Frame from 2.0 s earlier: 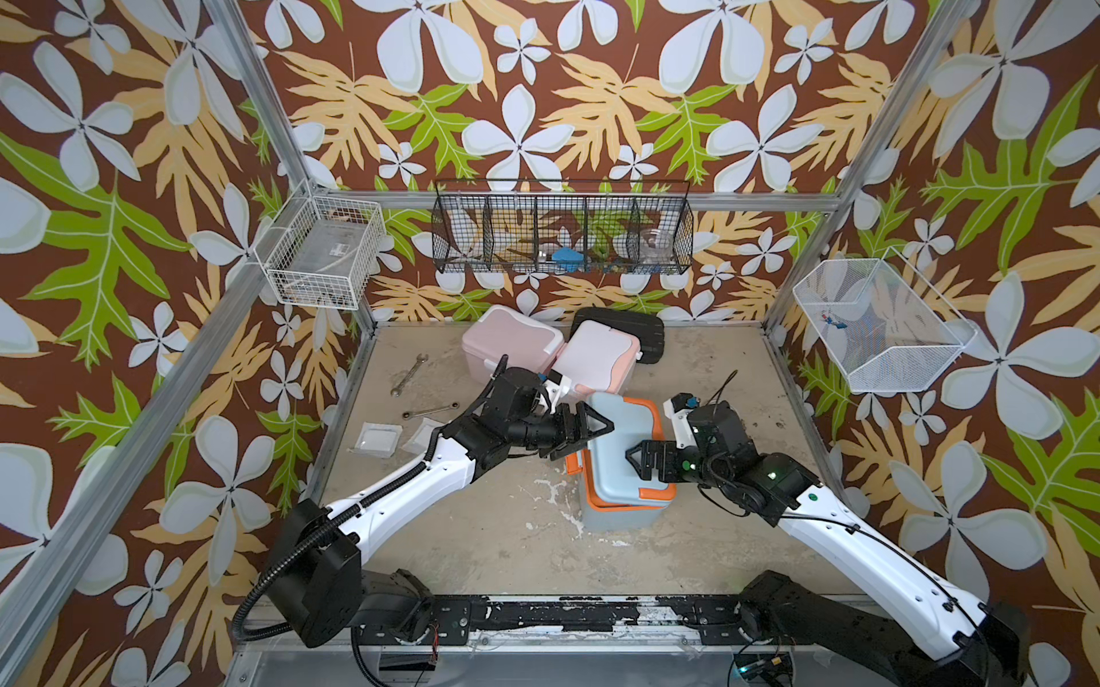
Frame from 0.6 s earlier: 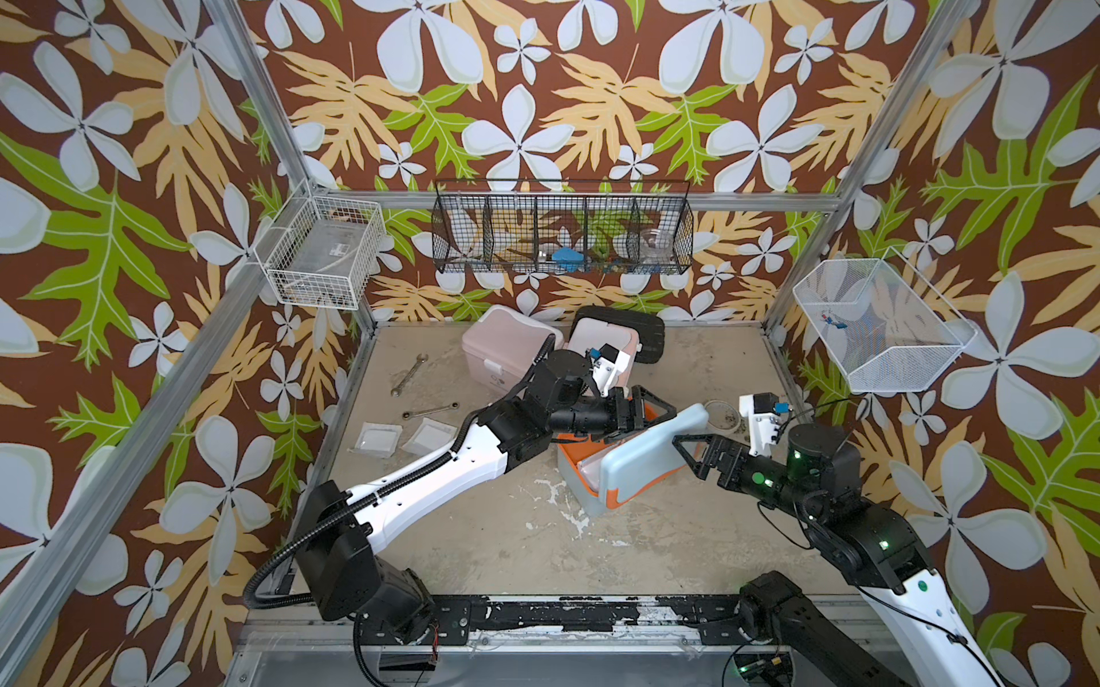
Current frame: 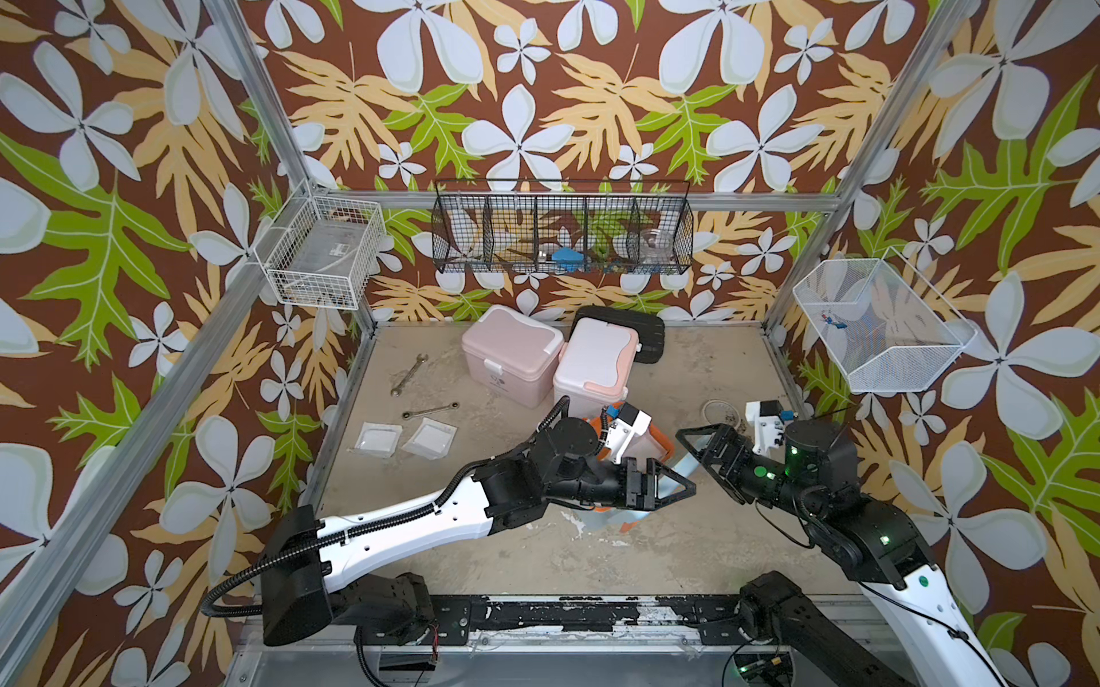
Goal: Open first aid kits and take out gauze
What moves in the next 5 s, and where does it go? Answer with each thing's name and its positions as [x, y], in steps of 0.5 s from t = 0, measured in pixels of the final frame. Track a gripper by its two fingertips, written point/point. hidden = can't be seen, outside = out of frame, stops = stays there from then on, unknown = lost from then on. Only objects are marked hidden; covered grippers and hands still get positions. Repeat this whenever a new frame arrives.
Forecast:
orange divided tray: [619, 453] [619, 455] [604, 457] [596, 455] stops
white gauze packet: hidden [603, 484] [597, 485] [595, 484] [595, 484] [595, 482] [576, 447] hidden [379, 482] stops
white gauze packet: [646, 448] [644, 447] [628, 444] stops
robot's left gripper: [667, 490]/[694, 489] [640, 460]/[671, 461] [578, 455]/[614, 458] [574, 465]/[602, 472] [577, 467]/[594, 472] [586, 468]/[587, 469] [481, 422]/[482, 422] [385, 462]/[386, 461] [357, 478]/[358, 477] [346, 478]/[357, 450] [518, 402]/[544, 395]

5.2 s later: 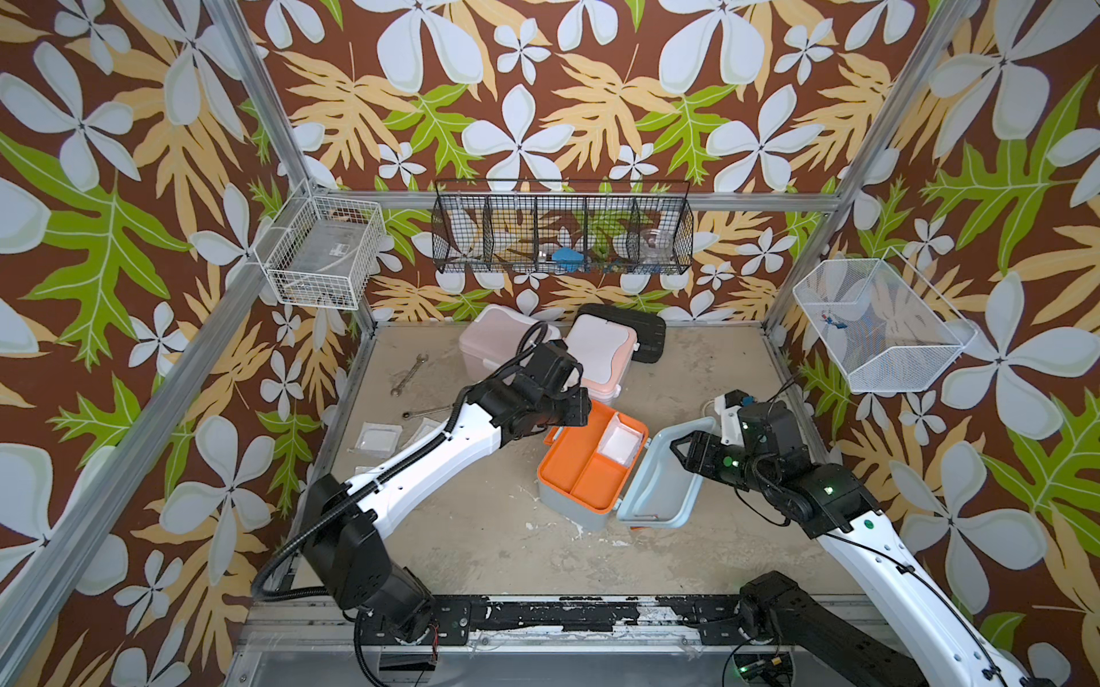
white gauze packet: [621, 441] [621, 441] [618, 437] [562, 425] [468, 444] [442, 470] [442, 478] [442, 481] hidden hidden hidden
robot's left gripper: [566, 406]/[591, 407] [600, 432]/[617, 436] [608, 431]/[610, 431] [559, 413]/[560, 413] [438, 446]/[439, 445] [426, 479]/[427, 477] [411, 478]/[434, 445] [437, 436]/[473, 410] [529, 441]/[564, 432] [540, 456]/[574, 450] [550, 479]/[588, 478]

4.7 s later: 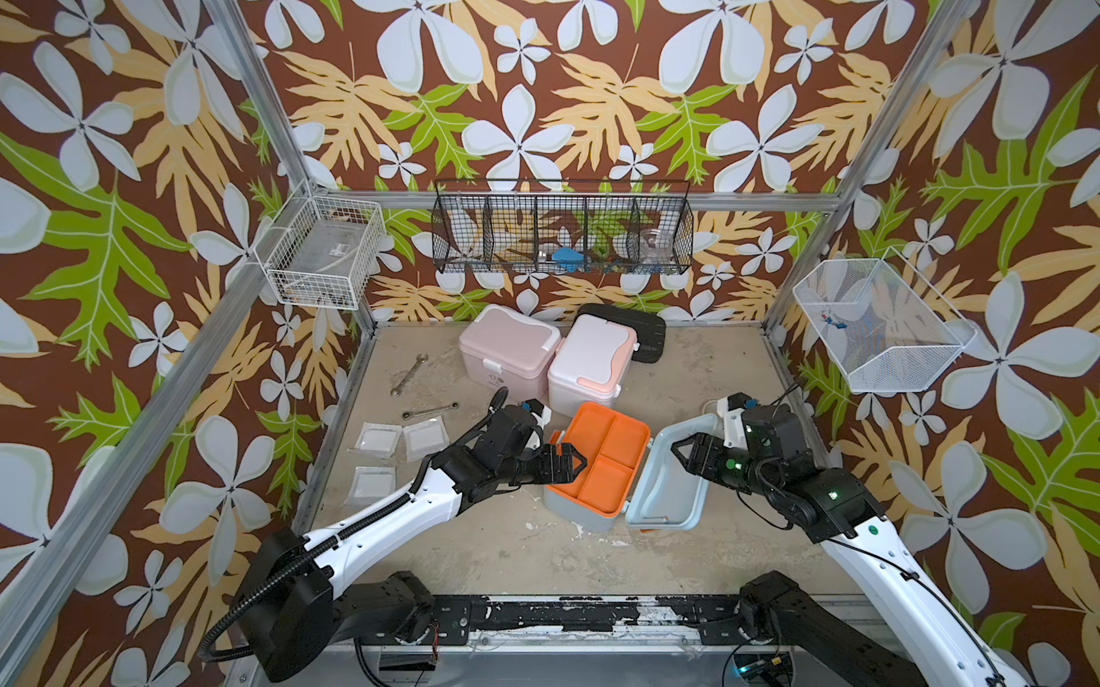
orange divided tray: [598, 459] [588, 465] [589, 467] [583, 448] [574, 420] [558, 393] [565, 423] [583, 462] stops
robot's left gripper: [551, 467]/[587, 464] [544, 463]/[583, 462] [575, 469]/[606, 476] [580, 477]/[592, 481] [586, 468]/[588, 469] [548, 401]/[550, 401] [549, 429]/[550, 429] [576, 468]/[577, 469] stops

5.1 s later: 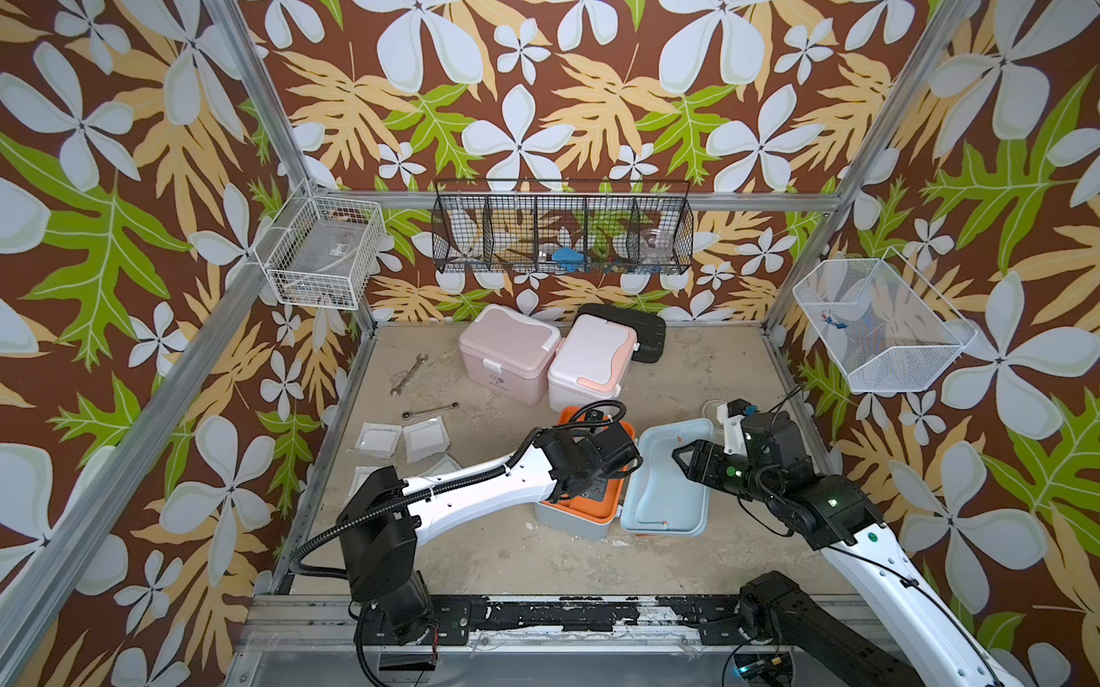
orange divided tray: [584, 464] [583, 468] [584, 468] [591, 467] [608, 467] hidden hidden hidden hidden hidden hidden
robot's left gripper: [580, 475]/[582, 475] [573, 478]/[592, 484] [521, 453]/[569, 458] [552, 491]/[593, 493] [537, 485]/[577, 483] [518, 468]/[551, 456] [543, 474]/[565, 460] [562, 478]/[579, 462] [569, 473]/[582, 457] [561, 471]/[579, 456] [562, 460]/[579, 446]
robot's right gripper: [673, 453]/[697, 461] [673, 452]/[697, 461] [663, 448]/[694, 458] [652, 436]/[683, 446] [618, 442]/[646, 448] [598, 468]/[632, 472] [626, 456]/[656, 452] [626, 468]/[657, 463] stops

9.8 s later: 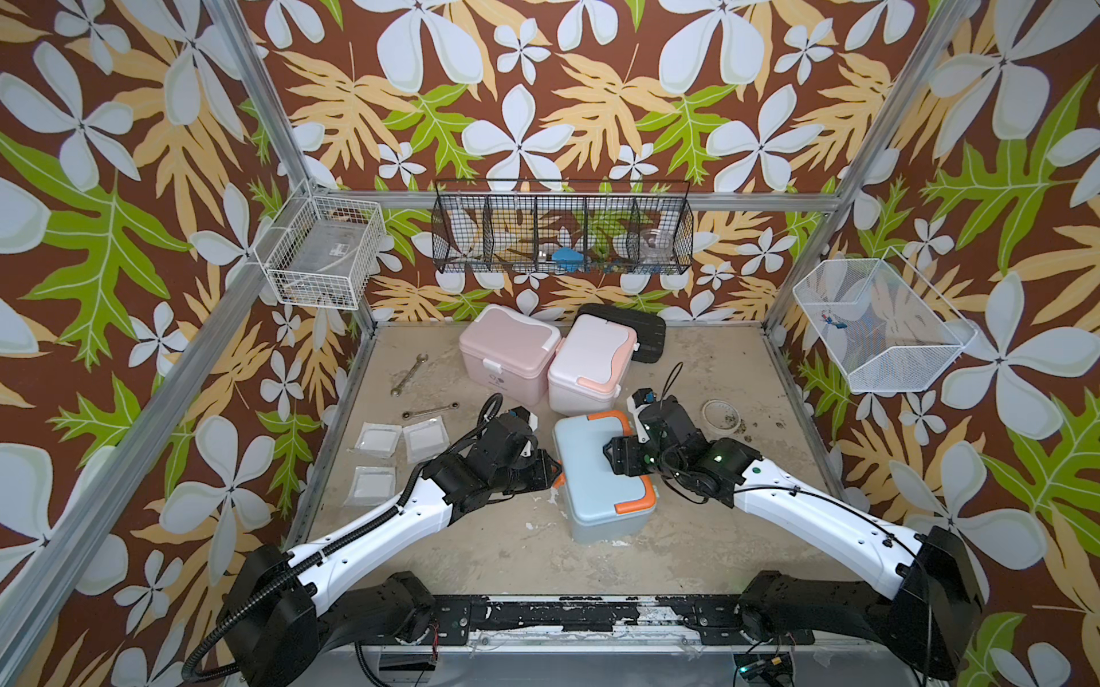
light blue first aid kit with orange handle: [607, 477] [607, 477] [606, 477] [609, 476] [627, 471] [646, 466] [681, 460] [684, 460] [708, 457] stops
robot's left gripper: [553, 472]/[562, 470] [552, 479]/[566, 475] [552, 477]/[569, 470] [554, 473]/[575, 465] [559, 478]/[579, 469] [594, 469]/[614, 461] [636, 437]/[660, 430] [508, 329]/[545, 316] [521, 318]/[554, 316] [531, 317]/[563, 324] [526, 336]/[554, 342]
robot's right gripper: [606, 455]/[637, 451] [606, 454]/[638, 450] [605, 453]/[636, 450] [605, 453]/[636, 449] [605, 454]/[636, 450] [652, 439]/[690, 444] [676, 427]/[716, 435] [603, 476]/[637, 467] [629, 452]/[668, 451] [625, 454]/[662, 453] [614, 435]/[650, 433]

